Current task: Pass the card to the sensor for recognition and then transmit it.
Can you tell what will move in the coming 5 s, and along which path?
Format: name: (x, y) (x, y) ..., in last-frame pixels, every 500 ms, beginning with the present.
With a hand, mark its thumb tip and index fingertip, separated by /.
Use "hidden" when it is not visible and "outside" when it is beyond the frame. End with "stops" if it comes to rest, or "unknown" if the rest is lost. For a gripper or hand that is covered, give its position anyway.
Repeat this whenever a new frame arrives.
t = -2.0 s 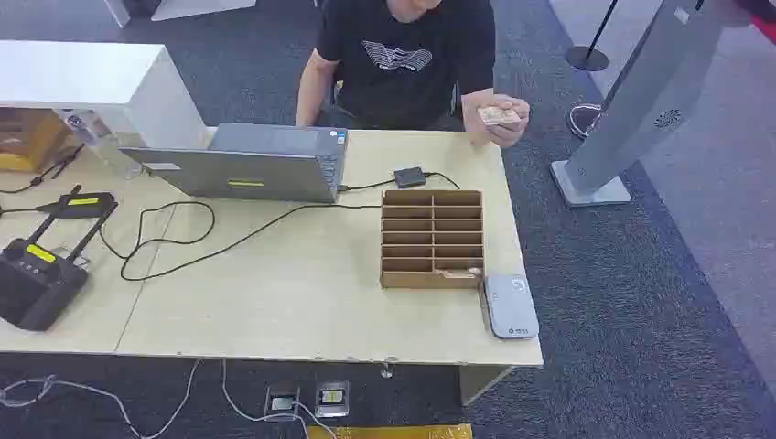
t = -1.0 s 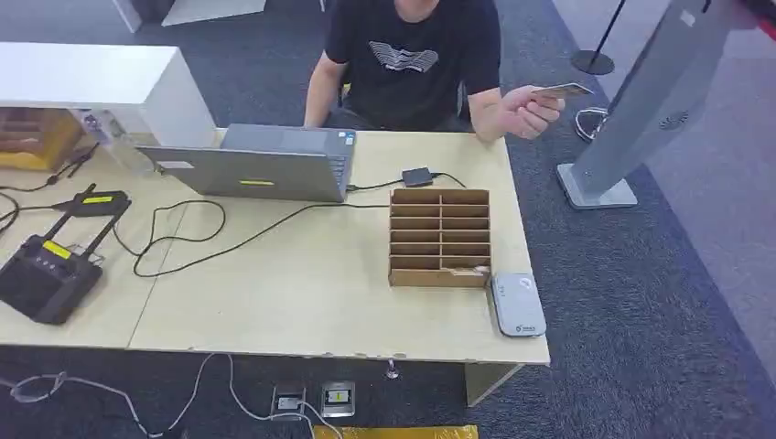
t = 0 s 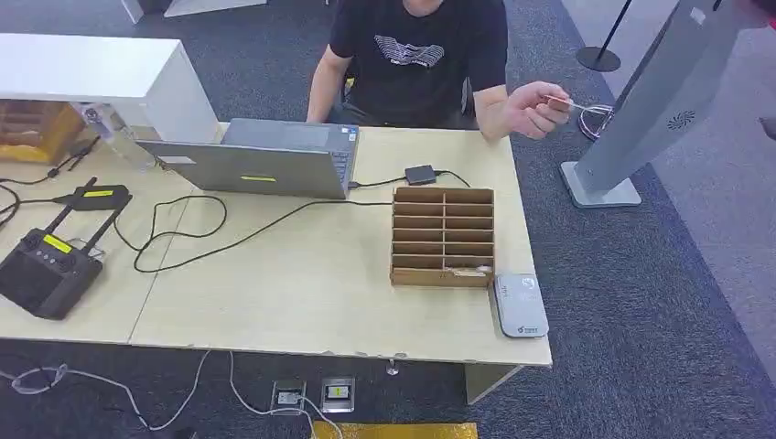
printed ID card: (576, 104) (581, 143) (582, 192) (563, 215) (562, 211) (568, 231) (552, 256) (533, 272) (513, 286) stops
human hand on the right: (566, 97)/(567, 108) (577, 136)/(574, 149) (586, 183)/(575, 195) (567, 206)/(553, 217) (565, 203)/(550, 215) (488, 153)/(488, 164) (468, 136)/(468, 150) (467, 136)/(464, 151) (465, 137)/(461, 152) stops
right robot hand: outside (630, 173)/(634, 122) (602, 193)/(600, 139) (572, 212)/(559, 170) (566, 215)/(557, 196) (572, 237)/(571, 225) (554, 261)/(552, 249) (534, 276)/(530, 265) (514, 290)/(510, 280) stops

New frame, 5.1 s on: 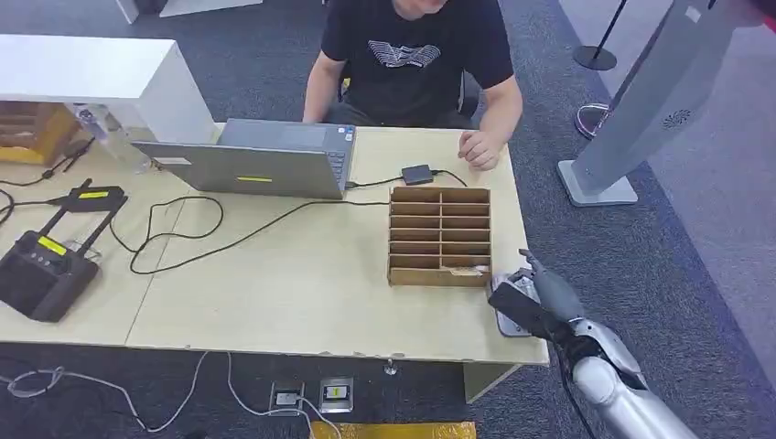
printed ID card: (514, 285) (537, 204) (545, 167) (487, 171) (484, 154) (474, 141) (461, 157) stops
human hand on the left: (321, 137)/(312, 146) (321, 137)/(312, 146) (321, 137)/(312, 146) (321, 137)/(312, 146) (320, 138)/(310, 147) (319, 139)/(309, 148) (341, 133)/(333, 144) (354, 129)/(348, 141) stops
human hand on the right: (463, 138)/(460, 155) (469, 137)/(471, 151) (537, 146)/(523, 164) (484, 159)/(491, 173) (486, 147)/(475, 163) (468, 135)/(474, 144) (458, 154)/(468, 165) stops
right robot hand: (515, 289)/(510, 279) (541, 209)/(535, 198) (542, 172)/(536, 163) (483, 176)/(475, 169) (484, 179)/(485, 149) (487, 198)/(497, 165) (497, 241)/(513, 185) (483, 280)/(499, 208) (465, 298)/(478, 225) (456, 304)/(466, 237) (449, 308)/(458, 244)

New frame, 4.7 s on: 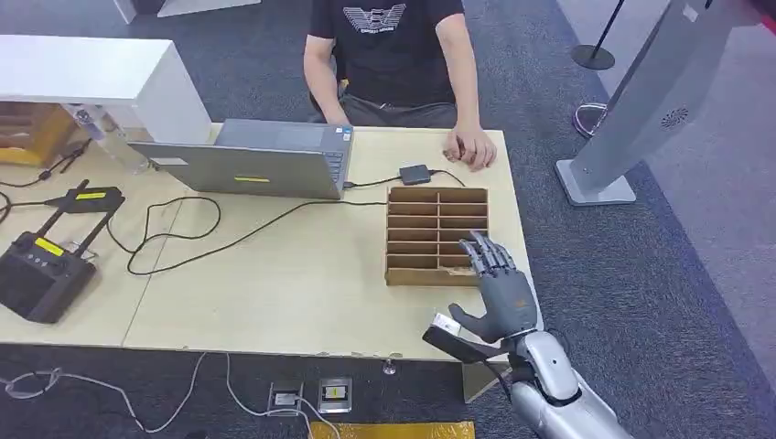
right robot hand: (452, 307)/(461, 241) (446, 309)/(456, 246) (441, 301)/(449, 238) (441, 303)/(446, 241) (441, 302)/(443, 245) (441, 291)/(442, 249) (441, 287)/(445, 238) (440, 283)/(449, 226) (450, 270)/(459, 213) (465, 250)/(474, 197) (487, 234)/(497, 183)

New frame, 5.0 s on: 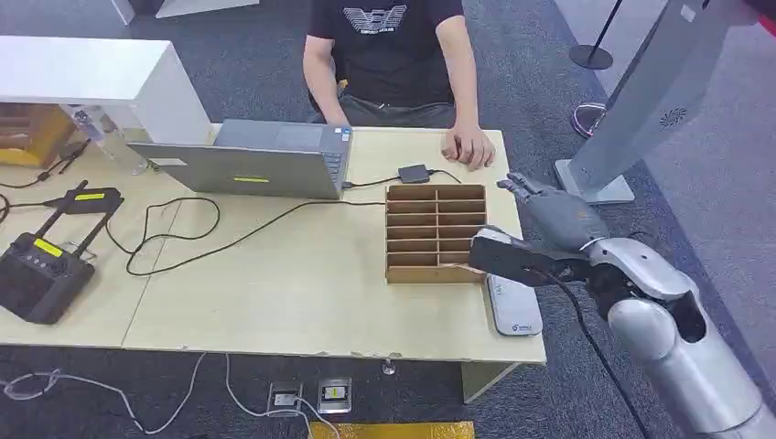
right robot hand: (487, 234)/(497, 183) (478, 258)/(498, 183) (477, 276)/(484, 202) (477, 280)/(478, 209) (473, 285)/(476, 217) (468, 292)/(473, 226) (465, 297)/(471, 233) (463, 298)/(469, 235) (460, 300)/(466, 238) (460, 300)/(466, 238) (459, 293)/(464, 239)

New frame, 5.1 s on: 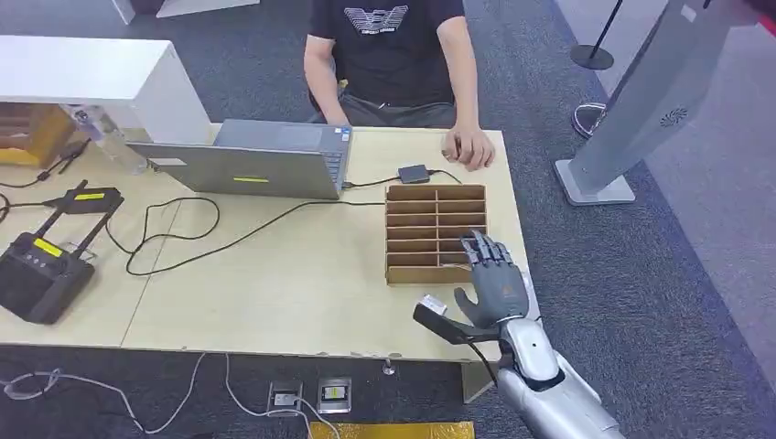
human hand on the left: (352, 129)/(347, 141) (352, 129)/(347, 141) (352, 129)/(347, 141) (351, 129)/(346, 141) (350, 129)/(346, 141) (351, 107)/(348, 118) (360, 1)/(369, 6) outside outside outside outside
right robot hand: (458, 290)/(462, 240) (462, 269)/(462, 258) (463, 270)/(463, 260) (448, 279)/(463, 242) (438, 279)/(464, 224) (440, 273)/(470, 216) (446, 283)/(470, 211) (468, 272)/(474, 205) (466, 284)/(468, 213) (465, 290)/(470, 222) (463, 296)/(470, 230)

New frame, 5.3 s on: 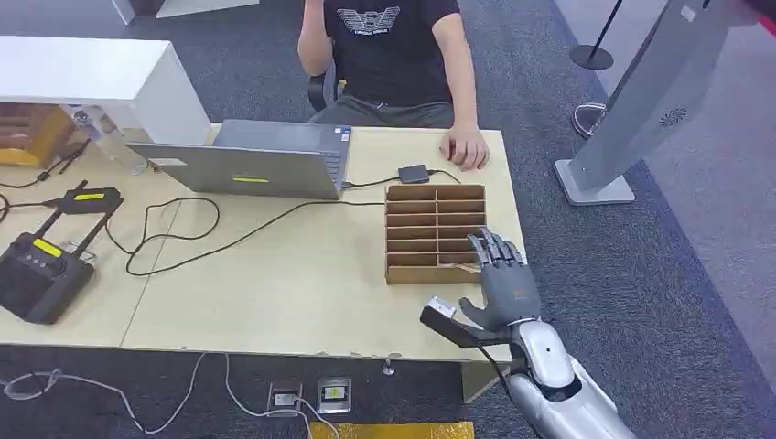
tan key card: (463, 267) (463, 267) (465, 271) (467, 274) (464, 274) (461, 271) (483, 199) (487, 140) (470, 120) (437, 109) (380, 113)
human hand on the right: (445, 154)/(456, 163) (445, 154)/(456, 163) (445, 154)/(456, 163) (445, 154)/(456, 163) (445, 154)/(456, 163) (445, 154)/(456, 163) (445, 154)/(456, 163) (450, 137)/(460, 147) (457, 109)/(466, 120) (461, 105)/(470, 117) (457, 138)/(469, 148)
right robot hand: (462, 300)/(469, 235) (461, 301)/(468, 238) (462, 292)/(465, 247) (464, 284)/(462, 257) (464, 278)/(462, 263) (465, 276)/(465, 262) (487, 206)/(483, 194) (489, 148)/(483, 136) (468, 129)/(464, 115) (450, 126)/(448, 111) (436, 148)/(436, 132)

